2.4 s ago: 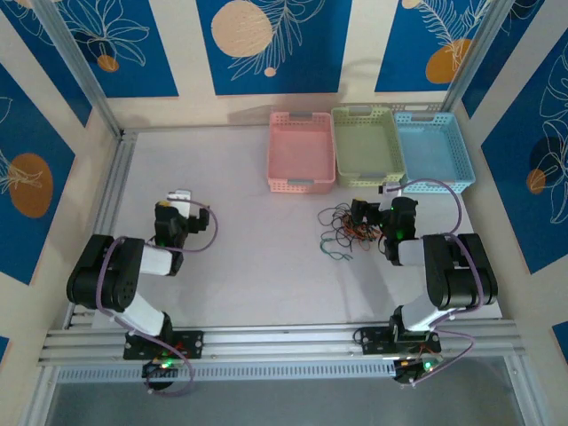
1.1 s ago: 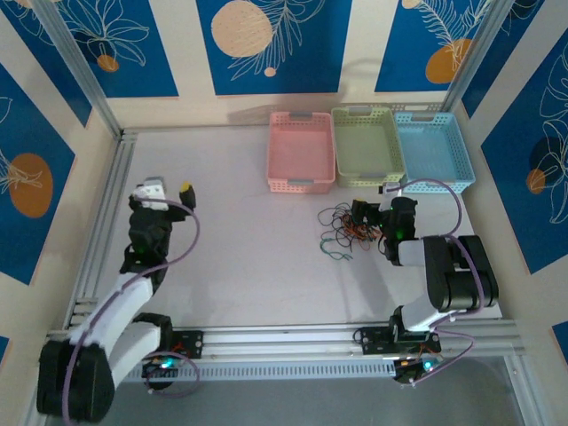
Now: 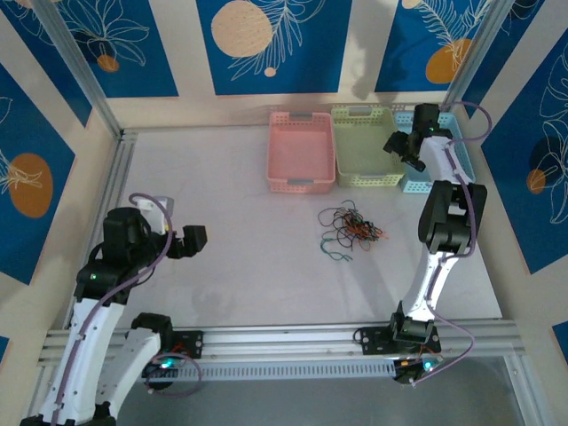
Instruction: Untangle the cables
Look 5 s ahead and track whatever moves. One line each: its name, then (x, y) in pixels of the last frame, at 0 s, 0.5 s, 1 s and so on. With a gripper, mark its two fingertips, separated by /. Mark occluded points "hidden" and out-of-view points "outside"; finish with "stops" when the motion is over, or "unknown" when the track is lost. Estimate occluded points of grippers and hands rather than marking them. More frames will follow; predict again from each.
pink plastic basket: (302, 152) (297, 151) (272, 150) (245, 152) (239, 153) (233, 153) stops
green plastic basket: (367, 146) (363, 146) (339, 145) (312, 149) (307, 149) (302, 150) stops
blue plastic basket: (431, 151) (427, 151) (403, 149) (375, 146) (370, 148) (366, 150) stops
tangled cable bundle: (353, 227) (353, 227) (353, 227) (353, 227) (353, 227) (353, 227) (353, 227) (353, 227) (351, 226) (338, 227) (325, 235)
thin black cable: (339, 222) (339, 222) (339, 222) (339, 222) (339, 222) (339, 222) (339, 222) (339, 222) (338, 222) (327, 220) (313, 229)
robot's left gripper: (174, 227)/(204, 229) (174, 228)/(204, 230) (175, 228)/(204, 230) (175, 228)/(205, 230) (175, 228)/(205, 230) (174, 227)/(204, 229) (171, 226)/(201, 229) (172, 226)/(202, 229) (172, 226)/(202, 229) (172, 226)/(203, 229) (204, 228)/(223, 227)
robot's right gripper: (392, 149)/(413, 161) (389, 161)/(402, 166) (375, 163)/(376, 163) (338, 165)/(340, 165) (332, 166)/(334, 166) (328, 159)/(346, 162) (346, 208)/(364, 211) (348, 212)/(363, 214) (352, 200)/(358, 201) (345, 201)/(345, 201) (305, 202)/(305, 202)

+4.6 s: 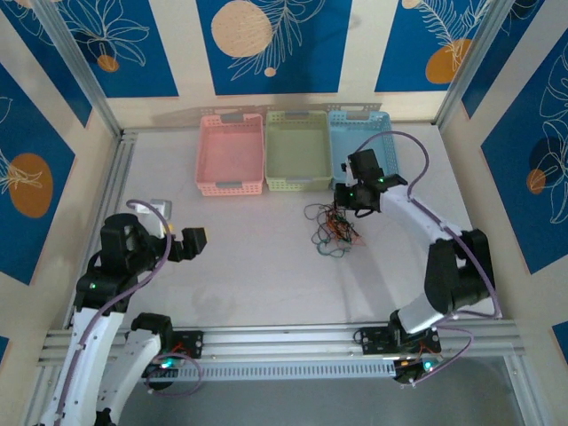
tangled cable bundle: (335, 227) (322, 237) (309, 246) (305, 250) (306, 250) (308, 252) (308, 253) (317, 249) (337, 241) (343, 240) (349, 241)
thin black cable: (324, 220) (310, 231) (297, 242) (292, 246) (294, 247) (295, 250) (296, 251) (294, 246) (281, 232) (251, 218) (228, 199)
thin green cable: (330, 247) (326, 248) (323, 249) (322, 249) (324, 248) (325, 249) (326, 250) (334, 249) (350, 248) (352, 251) (351, 254)
robot's left gripper: (174, 227)/(204, 229) (214, 233)/(232, 232) (259, 254)/(276, 258) (268, 253)/(285, 256) (268, 243)/(283, 244) (269, 245)/(279, 246) (273, 242)/(283, 242) (269, 239)/(270, 239) (203, 210)/(204, 210) (153, 178)/(154, 178) (111, 142)/(112, 142)
robot's right gripper: (340, 200)/(340, 200) (300, 205)/(300, 205) (299, 226)/(300, 226) (305, 225)/(305, 225) (309, 223)/(309, 223) (310, 227)/(311, 227) (311, 229)/(311, 229) (314, 226)/(314, 226) (352, 223)/(353, 223) (367, 225)/(367, 225) (376, 226)/(376, 227)

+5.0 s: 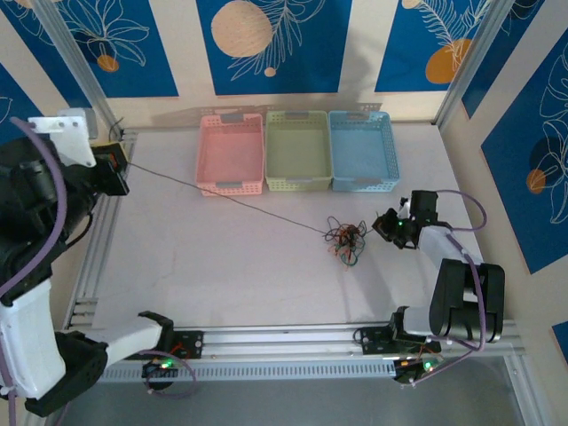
tangled cable bundle: (348, 241) (359, 240) stops
thin black cable: (231, 200) (192, 190) (179, 191) (210, 188) (250, 219) (264, 233) (275, 243) (280, 248) (288, 245) (321, 155) (351, 147)
thin green cable: (351, 254) (362, 250) stops
robot's left gripper: (116, 144)/(117, 144) (81, 141)/(83, 141) (168, 144)/(169, 144) (178, 107)/(179, 107) (233, 178)/(234, 178) (268, 221)/(269, 222) (275, 227)/(289, 229) (258, 224)/(280, 228) (268, 236)/(268, 237) (317, 168)/(317, 168) (352, 133)/(353, 133)
robot's right gripper: (375, 226)/(375, 226) (390, 229)/(390, 229) (385, 226)/(385, 226) (382, 227)/(382, 227) (380, 228)/(380, 228) (375, 227)/(375, 227) (374, 228)/(374, 228) (372, 228)/(373, 228) stops

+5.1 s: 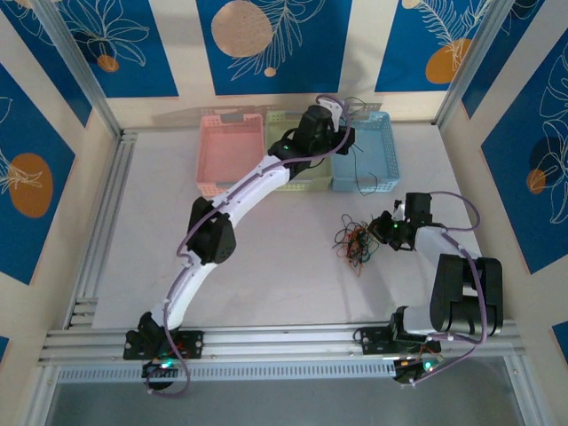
tangled cable bundle: (357, 242) (356, 242) (355, 242) (355, 242) (355, 242) (355, 242) (355, 242) (355, 242) (355, 242) (340, 244) (301, 248)
thin black cable: (359, 153) (353, 150) (348, 146) (322, 146) (318, 161) (329, 150) (340, 139) (348, 140) (351, 157) stops
robot's left gripper: (354, 132)/(355, 132) (353, 120)/(354, 120) (330, 101)/(331, 101) (308, 108)/(309, 109) (298, 140)/(299, 140) (279, 138)/(280, 138) (303, 125)/(304, 125) (350, 131)/(350, 132) (343, 139)/(361, 146) (303, 155)/(321, 164) (255, 247)/(270, 252)
robot's right gripper: (369, 229)/(369, 229) (367, 229)/(368, 229) (366, 228)/(366, 229) (366, 227)/(366, 227) (365, 227)/(366, 227) (365, 227)/(365, 227) (365, 226)/(365, 226) (365, 226)/(365, 226) (365, 227)/(365, 227) (353, 222)/(353, 222) (305, 225)/(305, 225)

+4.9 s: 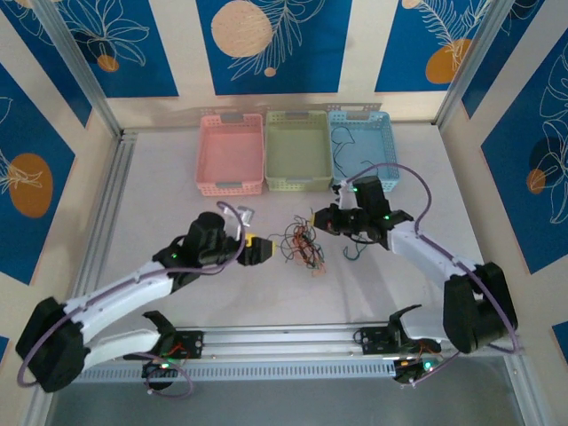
tangled cable bundle: (303, 246) (294, 256) stops
thin green cable: (356, 248) (356, 248) (356, 248) (356, 248) (351, 246) (351, 246) (351, 246) (317, 227) (304, 230) (295, 239) (292, 238)
robot's left gripper: (260, 239)/(275, 244) (254, 256)/(268, 259) (252, 260)/(267, 262) (250, 261)/(266, 262) (251, 256)/(267, 258) (258, 245)/(273, 248) (255, 249)/(270, 252) (261, 249)/(276, 252) (282, 232)/(291, 236) (289, 235)/(294, 237) (287, 236)/(288, 236)
robot's right gripper: (312, 222)/(312, 222) (299, 233)/(302, 234) (349, 220)/(362, 226) (362, 241)/(370, 246) (355, 238)/(355, 238) (357, 226)/(367, 232) (354, 239)/(360, 243) (331, 219)/(331, 219) (301, 233)/(301, 233) (294, 238)/(294, 238) (296, 235)/(296, 234)

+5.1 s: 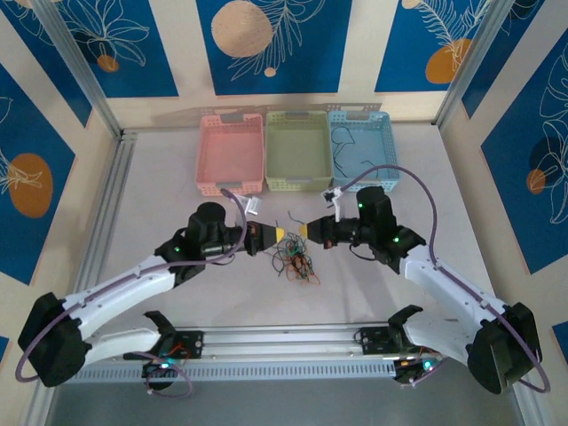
thin green cable: (292, 236) (291, 220) (267, 177) (240, 147) (233, 168) stops
robot's left gripper: (283, 233)/(283, 233) (267, 231)/(267, 231) (236, 167)/(237, 167) (222, 143)/(223, 142) (212, 148)/(229, 140) (228, 225)/(241, 221) (247, 263)/(259, 262) (255, 257)/(267, 256) (276, 243)/(286, 242) (290, 245)/(298, 244) (297, 244)/(298, 244)
robot's right gripper: (301, 228)/(301, 228) (319, 219)/(320, 219) (330, 211)/(342, 214) (332, 222)/(345, 224) (332, 223)/(344, 226) (309, 239)/(322, 240) (300, 234)/(304, 235) (299, 228)/(300, 228) (296, 232)/(296, 232) stops

